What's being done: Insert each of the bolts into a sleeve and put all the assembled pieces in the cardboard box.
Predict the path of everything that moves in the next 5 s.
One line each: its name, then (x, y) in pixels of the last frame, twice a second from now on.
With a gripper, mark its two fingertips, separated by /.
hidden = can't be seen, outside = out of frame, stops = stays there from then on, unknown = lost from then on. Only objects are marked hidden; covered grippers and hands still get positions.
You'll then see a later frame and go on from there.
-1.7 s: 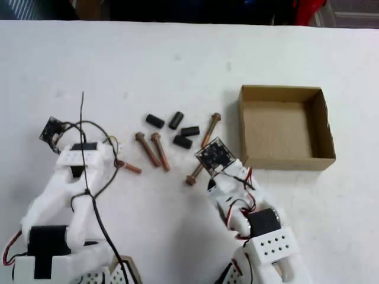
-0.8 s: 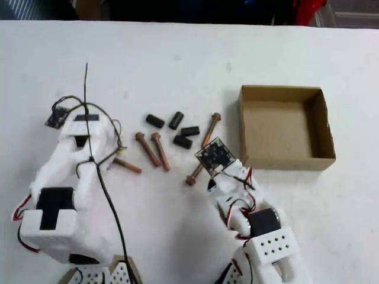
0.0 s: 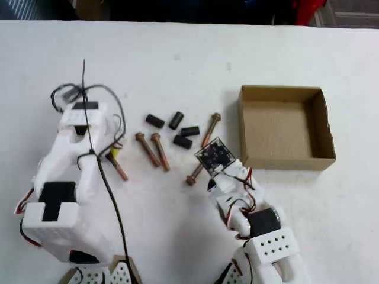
copper bolt: (115, 164) (110, 167) (108, 168) (107, 169) (102, 164) hidden hidden hidden (160, 112) (159, 117) (159, 122)
black sleeve: hidden hidden hidden (191, 164) (186, 161) (183, 155) (181, 154) (179, 153) (177, 152) (175, 154) (174, 156)
left gripper: (107, 157)/(114, 154) (109, 157)/(119, 158) (110, 157)/(120, 161) (109, 157)/(120, 161) (103, 152)/(115, 155) (100, 139)/(112, 142) (115, 128)/(128, 131) (134, 118)/(149, 121) (153, 108)/(169, 111) (152, 112)/(168, 116) (153, 117)/(170, 121)
right gripper: (207, 161)/(216, 154) (207, 161)/(216, 154) (206, 162)/(215, 155) (190, 166)/(199, 159) (180, 165)/(191, 156) (176, 159)/(189, 150) (173, 157)/(187, 148) (171, 156)/(185, 147) (169, 156)/(184, 147) (167, 158)/(181, 148) (165, 160)/(179, 150)

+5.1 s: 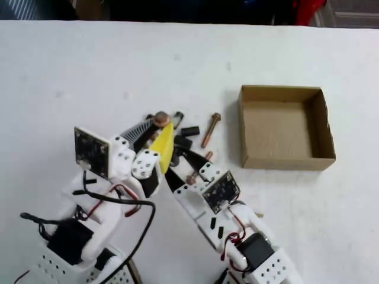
copper bolt: (161, 124) (168, 135) (171, 145) (174, 149) (175, 154) (180, 153) (193, 146) (217, 151) (239, 142) (247, 137) (252, 133)
black sleeve: (174, 156) (174, 156) (174, 156) (174, 155) hidden hidden (195, 149) (216, 153) (239, 142) hidden hidden
left gripper: (155, 118)/(172, 122) (162, 131)/(176, 135) (165, 140)/(180, 144) (166, 140)/(189, 150) (160, 129)/(185, 140) (137, 123)/(159, 131) (89, 127)/(97, 128) (79, 147)/(85, 147) (85, 156)/(90, 156) (90, 164)/(96, 165) (94, 173)/(100, 174)
right gripper: (165, 160)/(179, 150) (166, 160)/(179, 150) (166, 160)/(179, 150) (166, 160)/(180, 150) (166, 160)/(180, 150) (171, 157)/(186, 147) (184, 149)/(200, 142) (207, 151)/(223, 145) (229, 141)/(245, 135) (238, 134)/(253, 129) (245, 128)/(258, 125)

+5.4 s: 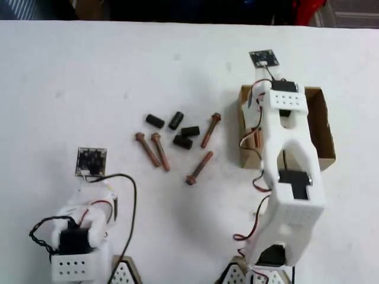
copper bolt: (255, 130) (256, 133) (250, 134) hidden hidden (249, 134) stops
left gripper: (98, 180)/(104, 181) (98, 180)/(104, 181) (98, 180)/(104, 181) (96, 181)/(102, 181) (94, 181)/(100, 181) (88, 181)/(94, 181) stops
right gripper: (250, 123)/(261, 121) (249, 126)/(266, 124) (257, 113)/(277, 112) (226, 119)/(246, 114) (190, 129)/(208, 120) (178, 144)/(193, 130) (178, 149)/(191, 133) (179, 154)/(193, 137) (180, 153)/(193, 136) (183, 146)/(194, 131) (183, 147)/(194, 133)

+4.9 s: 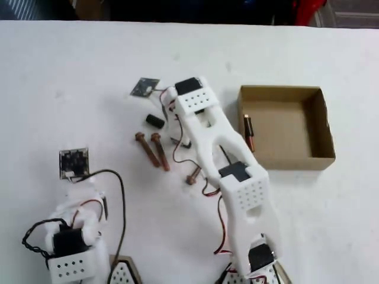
right gripper: (184, 147)/(194, 133) (180, 150)/(191, 134) (179, 154)/(189, 138) (182, 155)/(188, 142) (179, 153)/(185, 143) (181, 141)/(187, 131) (204, 141)/(211, 129) (219, 147)/(228, 137) (217, 147)/(227, 139) (215, 149)/(226, 141) (207, 155)/(218, 147)

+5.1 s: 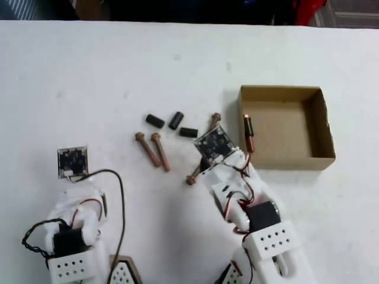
left gripper: (85, 180)/(91, 179) (85, 180)/(91, 179) (84, 176)/(90, 176) (83, 173)/(90, 173) (86, 169)/(93, 168) (102, 161)/(110, 160) (118, 152)/(126, 152) (126, 152)/(139, 148) (132, 153)/(151, 145) (134, 155)/(155, 144) (135, 154)/(152, 144)
right gripper: (205, 156)/(216, 148) (207, 153)/(222, 145) (207, 152)/(222, 145) (208, 151)/(222, 145) (208, 151)/(222, 144) (207, 149)/(221, 143) stops

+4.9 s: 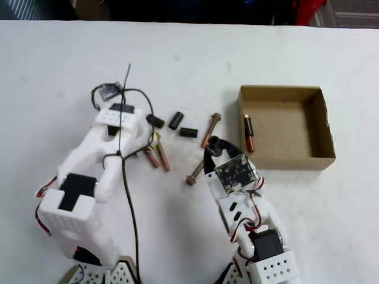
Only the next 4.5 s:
black sleeve: (215, 146) (215, 146) (215, 146) (215, 146) (209, 145) (204, 144) (204, 145) (201, 148) (187, 154) (178, 157)
copper bolt: (147, 149) (147, 150) (144, 152) (137, 156) (131, 161) (131, 161) (134, 157) (136, 150) (140, 127) (146, 106)
left gripper: (134, 156)/(154, 145) (138, 149)/(148, 142) (137, 148)/(146, 143) (132, 149)/(141, 147) (128, 153)/(138, 154) (128, 152)/(138, 155) (132, 148)/(142, 151) (135, 140)/(146, 143) (138, 118)/(151, 122) (140, 102)/(155, 105)
right gripper: (206, 148)/(221, 141) (206, 148)/(221, 141) (206, 148)/(221, 141) (206, 148)/(221, 141) (199, 146)/(214, 139) (196, 145)/(210, 139) (196, 146)/(210, 140) (193, 149)/(207, 143) (179, 157)/(193, 149) (170, 160)/(184, 152)

